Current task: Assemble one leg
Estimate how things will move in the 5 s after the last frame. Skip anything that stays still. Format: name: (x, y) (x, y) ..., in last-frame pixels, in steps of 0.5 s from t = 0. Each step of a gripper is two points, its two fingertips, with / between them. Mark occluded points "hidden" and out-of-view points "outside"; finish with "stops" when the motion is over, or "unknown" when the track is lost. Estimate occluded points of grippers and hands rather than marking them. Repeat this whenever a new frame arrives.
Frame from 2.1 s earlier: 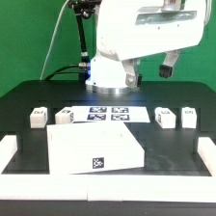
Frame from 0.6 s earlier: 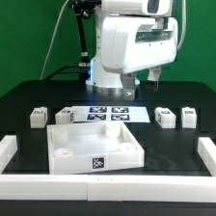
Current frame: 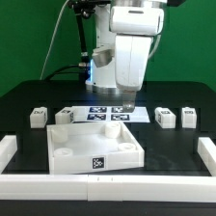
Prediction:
white square tabletop: (94, 146) (94, 146) (94, 146) (94, 146) (94, 146) (94, 146) (95, 148) (98, 150) (109, 152) (130, 156) (149, 159)
gripper: (128, 110)/(129, 100) (126, 111)/(125, 101) (114, 116)/(106, 105) (103, 117)/(96, 106) (92, 132)/(85, 119) (95, 136)/(90, 124) (92, 131)/(91, 129) (92, 131)/(91, 129) (120, 135)/(120, 134) (148, 140)/(148, 139) (151, 141)/(151, 139)

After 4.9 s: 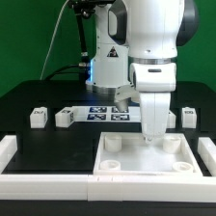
white square tabletop: (146, 159) (162, 160) stops
gripper: (149, 141)/(149, 139) (163, 141)/(162, 140) (164, 146)/(161, 136) (164, 148)/(160, 134) (169, 120)/(168, 110) (167, 118)/(172, 109) (161, 113)/(185, 107) (171, 109)/(201, 107) (177, 108)/(208, 108) (182, 107)/(212, 107) (176, 105)/(206, 106)

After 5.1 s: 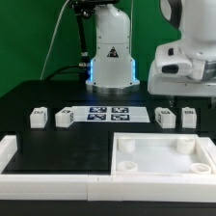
white table leg with tags: (189, 117) (189, 117) (189, 117) (189, 117) (190, 117) (192, 117) (194, 109) (198, 95) (201, 92) (199, 88) (198, 84)
gripper: (178, 106)/(207, 107) (178, 102)/(206, 102) (181, 108)/(208, 107) (181, 112)/(208, 111) (181, 113)/(206, 112) (187, 112)/(200, 112) (189, 107)/(202, 107) (191, 83)/(204, 83) (193, 88)/(206, 87) (194, 77)/(208, 75) (193, 77)/(207, 75)

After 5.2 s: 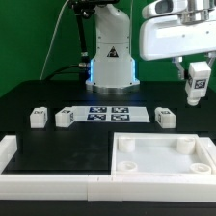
white table leg with tags: (197, 83) (193, 88) (192, 95) (197, 105) (198, 113) (200, 122) (201, 129) (201, 139) (201, 147) (201, 151) (201, 150)
gripper: (186, 79)/(201, 77) (180, 86)/(195, 84) (180, 90)/(196, 87) (184, 104)/(203, 101) (183, 106)/(202, 103) (188, 117)/(207, 115) (187, 123)/(205, 121) (188, 133)/(206, 130) (187, 143)/(206, 140) (188, 144)/(206, 142) (177, 146)/outside

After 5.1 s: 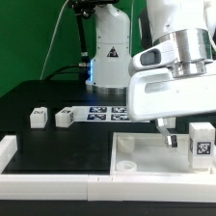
white square tabletop: (161, 159) (161, 159) (161, 159) (161, 159) (161, 159) (161, 159) (161, 159) (161, 159) (160, 159) (157, 158) (157, 159)
white table leg with tags: (201, 150) (201, 150) (201, 150) (201, 150) (201, 150) (201, 150) (201, 150) (201, 150) (199, 150) (193, 149) (196, 149)
gripper: (177, 146)/outside (179, 126)/outside (182, 125)/outside (176, 119)/outside (176, 120)/(214, 117) (174, 130)/(214, 126) (176, 134)/outside (179, 141)/outside (175, 142)/(214, 138) (184, 141)/(203, 139) (187, 140)/(207, 141)

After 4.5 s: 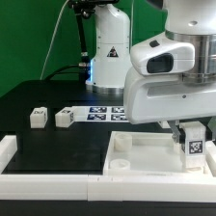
white square tabletop: (157, 158) (157, 159) (160, 160) (161, 159) (163, 160) (163, 160) (163, 160) (163, 159) (163, 158) (162, 159) (164, 160)
white table leg with tags: (193, 149) (196, 149) (201, 150) (202, 150) (203, 151) (204, 151) (204, 151) (205, 150) (203, 149) (202, 150) (205, 152)
gripper: (184, 141)/(203, 139) (187, 140)/(207, 141) (193, 139)/(211, 144) (198, 137)/(211, 145) (193, 133)/outside (188, 138)/outside (190, 142)/outside (197, 142)/outside (195, 140)/(214, 138) (193, 140)/(213, 144) (197, 140)/(211, 148)

